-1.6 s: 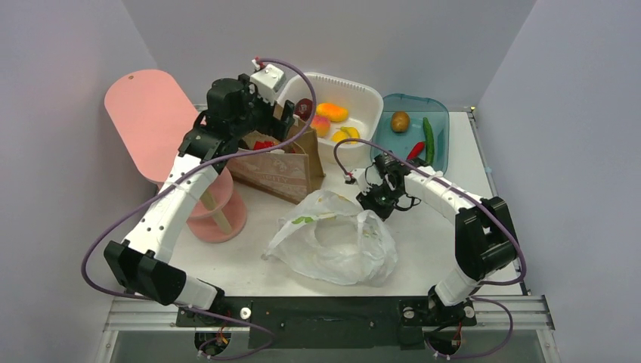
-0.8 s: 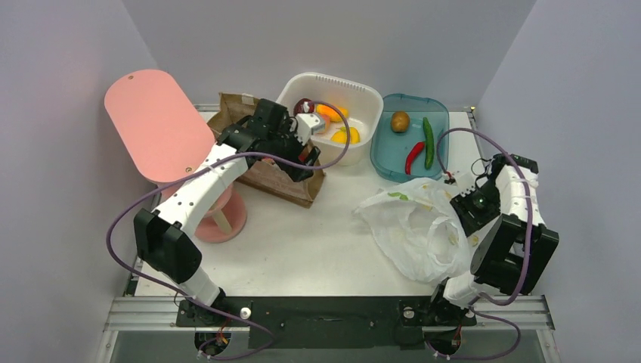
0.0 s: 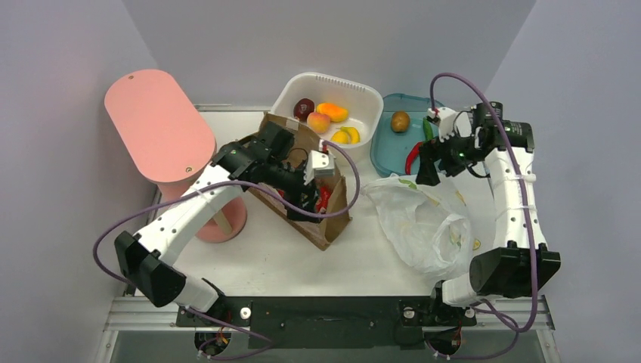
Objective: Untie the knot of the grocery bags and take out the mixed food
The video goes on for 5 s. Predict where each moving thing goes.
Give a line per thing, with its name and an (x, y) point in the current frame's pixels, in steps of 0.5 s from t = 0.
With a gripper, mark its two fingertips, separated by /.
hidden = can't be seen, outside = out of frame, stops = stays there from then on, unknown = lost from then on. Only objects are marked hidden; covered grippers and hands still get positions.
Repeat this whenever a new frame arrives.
brown tote bag: (294, 183) (297, 183) (298, 183) (297, 183) (297, 183) (301, 192) (305, 198) (313, 194) (321, 191) (327, 187) (330, 186)
red snack packet: (306, 197) (304, 192) (303, 191) (303, 194) (305, 194) (316, 203) (319, 194) (319, 196) (320, 184) (323, 164) (327, 143)
green glass bottle: hidden hidden (270, 167) (269, 168) (269, 170) hidden (274, 207) (280, 204) (288, 203) (295, 199) (298, 198)
robot's left gripper: (318, 198)/(319, 220) (267, 152)/(285, 169) (278, 178)/(288, 201) (296, 205)/(294, 230) (300, 206)/(297, 230) (302, 186)/(299, 211) (313, 198)/(305, 218) (319, 202)/(318, 204) (318, 177)/(318, 180) (313, 158)/(313, 159) (318, 141)/(318, 142)
robot's right gripper: (417, 181)/(438, 168) (336, 143)/(358, 129) (317, 164)/(326, 157) (325, 160)/(333, 152) (325, 172)/(333, 165) (335, 178)/(337, 176) (337, 182)/(339, 179) (348, 174)/(349, 172) (359, 165)/(361, 163) (371, 157)/(381, 151) (365, 148)/(383, 138)

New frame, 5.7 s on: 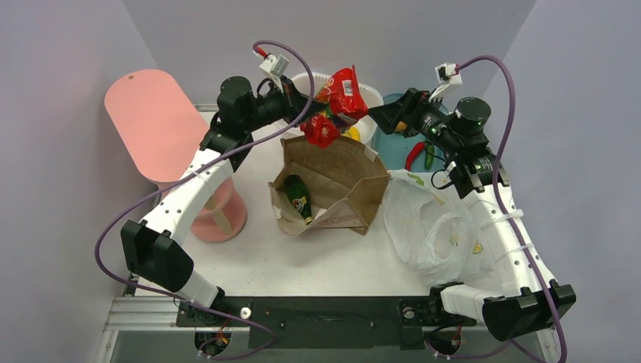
brown tote bag: (330, 187) (310, 213) (294, 234) stops
red snack packet: (335, 106) (342, 96) (340, 108) (327, 117) (322, 134) (307, 129) (295, 106) (288, 95) (292, 97) (267, 127) (241, 144)
green glass bottle: (298, 198) (296, 211) hidden hidden hidden hidden hidden hidden hidden hidden hidden
robot's left gripper: (324, 104)/(325, 105) (336, 94)/(337, 94) (314, 115)/(320, 129) (301, 115)/(304, 123) (310, 137)/(308, 142) (298, 131)/(298, 131) (280, 100)/(280, 100) (276, 94)/(276, 94) (232, 66)/(240, 70) (171, 40)/(189, 44) (160, 51)/(179, 53)
robot's right gripper: (369, 110)/(389, 109) (345, 102)/(364, 98) (351, 103)/(353, 103) (332, 119)/(332, 116) (328, 129)/(327, 125) (326, 123)/(324, 116) (316, 117)/(326, 110) (305, 103)/(306, 102) (307, 96)/(308, 96) (282, 124)/(283, 125) (240, 137)/(240, 138)

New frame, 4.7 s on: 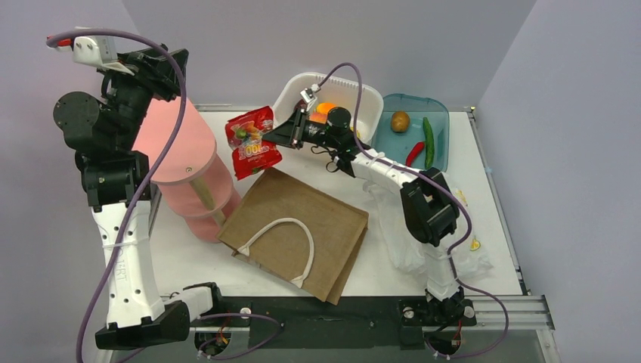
brown tote bag: (294, 234) (294, 234) (294, 234) (294, 234) (294, 234) (294, 234) (296, 234) (297, 235) (303, 227) (311, 215) (314, 210)
red snack packet: (253, 142) (229, 145) (215, 151) (207, 159) (200, 167) stops
robot's left gripper: (165, 46)/(183, 48) (160, 58)/(179, 59) (161, 67)/(179, 67) (161, 78)/(179, 78) (181, 95)/(196, 97) (188, 100)/(204, 105) (194, 103)/(210, 108) (195, 106)/(211, 112) (210, 118)/(224, 126) (265, 185)/(271, 202) (297, 226)/(289, 243)
robot's right gripper: (262, 138)/(263, 138) (228, 135)/(228, 136) (210, 160)/(210, 160) (203, 158)/(208, 158) (222, 144)/(231, 145) (279, 169)/(289, 156) (314, 235)/(321, 219) (296, 240)/(304, 229) (298, 205)/(299, 203) (320, 162)/(322, 161) (327, 143)/(329, 142)

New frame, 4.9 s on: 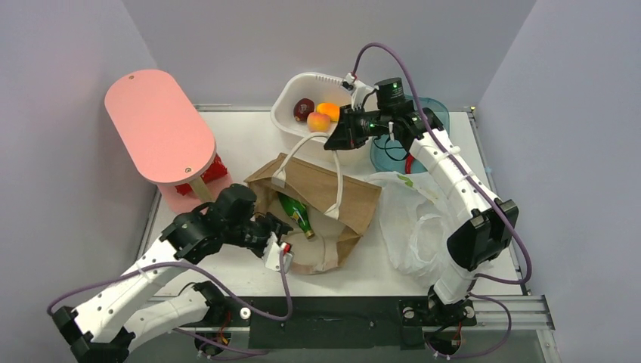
white plastic grocery bag: (429, 228) (428, 228) (424, 228) (413, 229) (404, 231) (409, 231) (409, 233) (409, 233) (409, 236) stops
brown tote bag: (312, 212) (315, 209) (317, 207) (317, 199) (318, 195) (322, 198) (324, 194) (324, 194) (316, 196) stops
green glass bottle: (295, 212) hidden hidden hidden hidden (317, 223) (321, 219) (321, 200) (314, 188) (318, 175) (319, 167)
robot's left gripper: (292, 230)/(286, 245) (302, 207)/(290, 223) (306, 196)/(290, 215) (305, 191)/(294, 204) (309, 199)/(300, 212) (323, 210)/(317, 228) (328, 210)/(327, 229) (327, 192)/(331, 210) (316, 173)/(323, 188) (321, 158)/(329, 171) (323, 154)/(331, 167)
robot's right gripper: (325, 146)/(327, 146) (325, 140)/(327, 139) (324, 140)/(325, 140) (324, 140)/(325, 140) (324, 137)/(325, 137) (337, 134)/(339, 134) (340, 159)/(341, 159) (340, 166)/(342, 165) (343, 181)/(352, 164) (327, 191)/(336, 162) (309, 192)/(315, 171)

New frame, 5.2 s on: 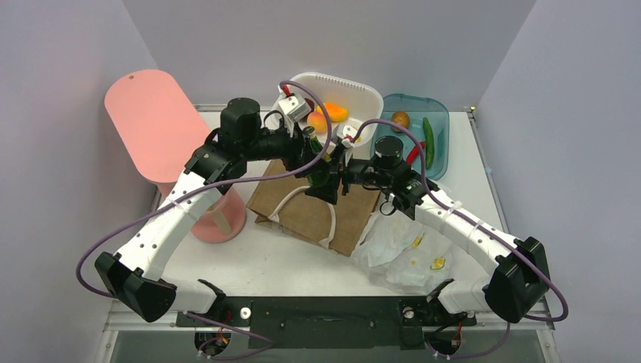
green glass bottle: (317, 161) (314, 139) (310, 141) (305, 153) (304, 153) (301, 151) (296, 142) (280, 124) (248, 92) (187, 78) (137, 101)
robot's left gripper: (322, 151)/(330, 164) (316, 127)/(326, 139) (317, 110)/(329, 121) (315, 104)/(327, 114) (320, 112)/(326, 117) (317, 113)/(322, 117) (309, 99)/(314, 103) (294, 80)/(300, 84) (250, 38)/(258, 42) (175, 14)/(187, 16) (108, 48)/(120, 46)
robot's right gripper: (306, 189)/(312, 169) (294, 169)/(302, 152) (291, 171)/(299, 155) (289, 178)/(297, 161) (288, 181)/(296, 164) (287, 182)/(295, 164) (286, 171)/(296, 147) (291, 163)/(303, 140) stops

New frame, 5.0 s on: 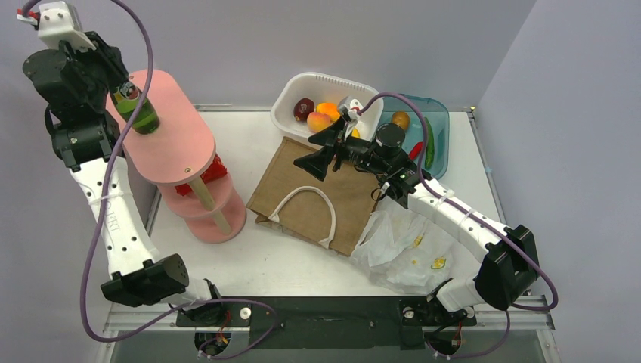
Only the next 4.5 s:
robot's left gripper: (105, 50)/(117, 48) (115, 50)/(126, 49) (111, 48)/(134, 46) (106, 39)/(124, 38) (110, 50)/(149, 47) (101, 43)/(148, 42) (97, 64)/(145, 60) (116, 107)/(165, 104) (185, 165)/(223, 185) (206, 191)/(235, 214)
robot's right gripper: (294, 161)/(308, 139) (292, 164)/(305, 142) (291, 167)/(304, 146) (291, 168)/(304, 147) (291, 168)/(304, 147) (291, 168)/(304, 147) (293, 169)/(306, 148) (310, 170)/(325, 147) (331, 214)/(343, 187) (312, 249)/(320, 217)

